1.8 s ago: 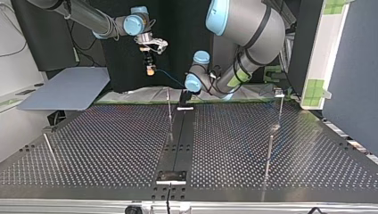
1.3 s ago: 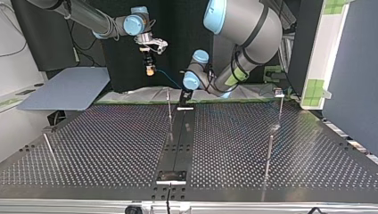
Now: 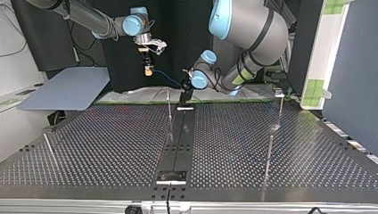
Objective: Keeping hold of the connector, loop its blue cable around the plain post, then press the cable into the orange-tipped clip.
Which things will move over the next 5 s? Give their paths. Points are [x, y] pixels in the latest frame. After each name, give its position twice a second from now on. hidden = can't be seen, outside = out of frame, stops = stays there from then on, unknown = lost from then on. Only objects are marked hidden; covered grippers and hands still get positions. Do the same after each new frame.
blue cable with connector: [239, 115] [239, 114] [237, 111] [236, 109] [235, 108] [233, 110] [231, 115] [228, 120] [226, 124] stops
robot's left gripper: [183, 91] [185, 93] [188, 90] [182, 84] [182, 83] [187, 89] [187, 97] [188, 107] [193, 114] [191, 117] [191, 118]
robot's right gripper: [150, 72] [144, 73] [139, 76] [137, 78] [136, 80] [131, 86] [125, 91] [118, 96] [113, 103] [111, 104] [110, 105]

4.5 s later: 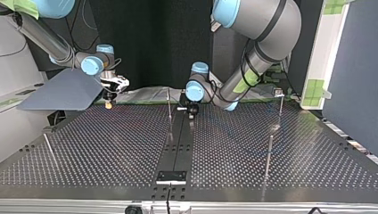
blue cable with connector: [224, 127] [223, 126] [222, 125] [224, 120] [226, 116] stops
robot's left gripper: [191, 117] [191, 118] [188, 116] [185, 107] [174, 98] [176, 94] [172, 84] [170, 83] [172, 83] [178, 82] [178, 82]

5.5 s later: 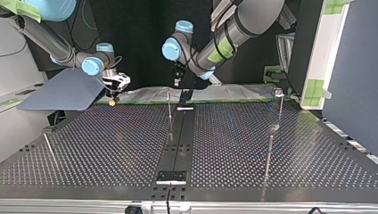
blue cable with connector: [227, 114] [227, 114] [227, 114] [228, 114] [229, 114] [229, 114] [230, 114] [227, 115] [222, 117] [217, 119] [216, 119]
robot's left gripper: [178, 82] [178, 82] [177, 81] [169, 71] [171, 73] [175, 72] [183, 66] [193, 56] [205, 51] [215, 47] [216, 46]
robot's right gripper: [114, 101] [114, 101] [115, 101] [115, 101] [116, 100] [117, 100] [118, 100] [116, 101] [105, 108] [94, 115] [94, 116]

